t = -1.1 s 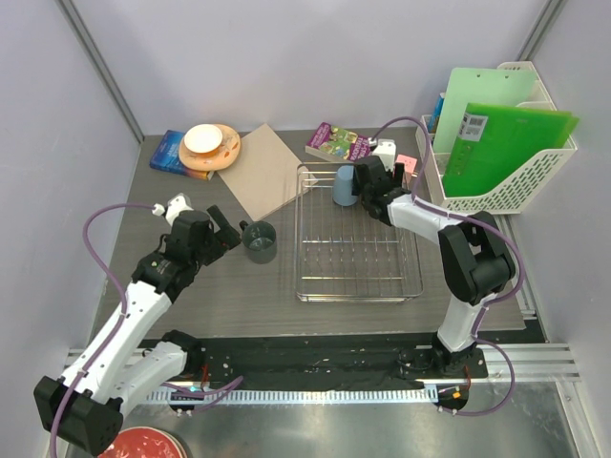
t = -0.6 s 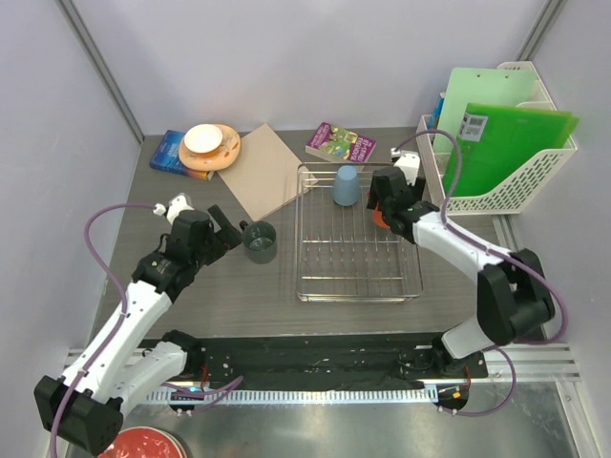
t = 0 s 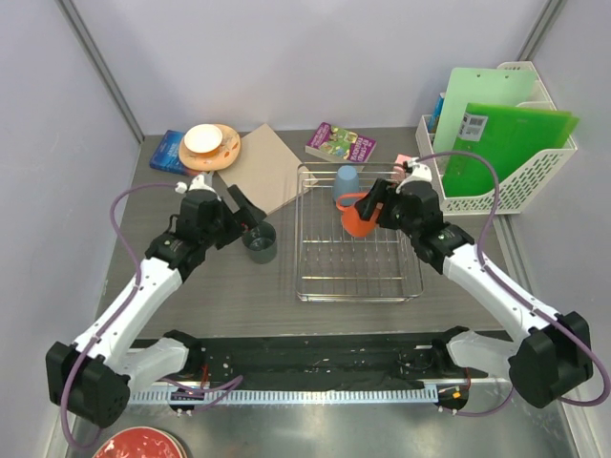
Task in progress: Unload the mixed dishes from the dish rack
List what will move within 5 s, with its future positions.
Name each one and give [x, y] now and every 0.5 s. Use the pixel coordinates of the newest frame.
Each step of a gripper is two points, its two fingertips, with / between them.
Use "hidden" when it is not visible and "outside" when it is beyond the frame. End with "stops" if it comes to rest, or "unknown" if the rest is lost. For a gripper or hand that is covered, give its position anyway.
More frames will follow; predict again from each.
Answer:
orange mug: [358, 218] [342, 215] [341, 208] [340, 206] [335, 208] [278, 186] [220, 196] [210, 227] [216, 234] stops
robot's left gripper: [239, 230]/[264, 214] [300, 217]/[313, 207] [321, 214]/[329, 208] [335, 218]/[338, 216] [339, 212]/[340, 211] [301, 205]/[302, 205] [205, 183]/[207, 182] [224, 214]/[225, 213] [226, 230]/[231, 228] [204, 206]/[235, 189] [198, 220]/[229, 202]
robot's right gripper: [359, 204]/[384, 210] [348, 204]/[361, 212] [352, 198]/[358, 205] [347, 202]/[351, 209] [348, 200]/[354, 210] [387, 192]/[410, 204] [387, 204]/[413, 215] [383, 209]/[409, 218] [381, 211]/[408, 220] [377, 212]/[404, 222] [355, 199]/[386, 206]

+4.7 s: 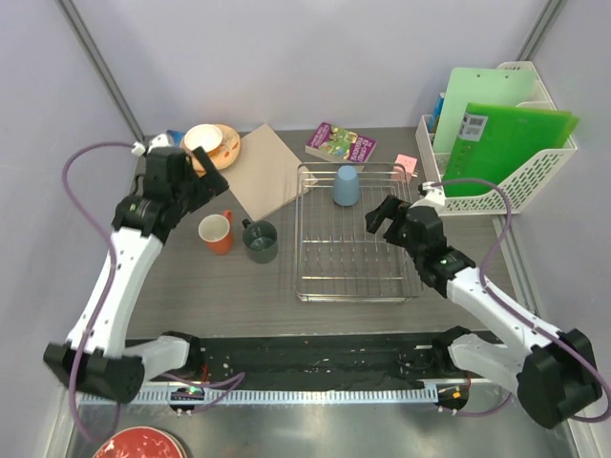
light blue cup: [346, 186] hidden hidden hidden [334, 201] [323, 221] [313, 219] [309, 219] [292, 215] [224, 231] [223, 277]
robot's left gripper: [195, 201]/[226, 181] [199, 225]/[230, 210] [198, 237]/[230, 223] [199, 243]/[231, 228] [204, 238]/[235, 224] [266, 231]/[278, 220] [291, 224]/[299, 223] [300, 225]/[302, 224] [297, 214]/[298, 214] [233, 228]/[234, 228] [237, 273]/[238, 273]
robot's right gripper: [368, 215]/[397, 226] [335, 165]/[367, 169] [331, 181]/[362, 179] [336, 181]/[358, 181] [315, 178]/[341, 177] [323, 212]/[336, 215] [314, 209]/[322, 212] [310, 212]/[316, 214] [308, 200]/[327, 205] [349, 211]/[380, 216] [352, 225]/[383, 229]

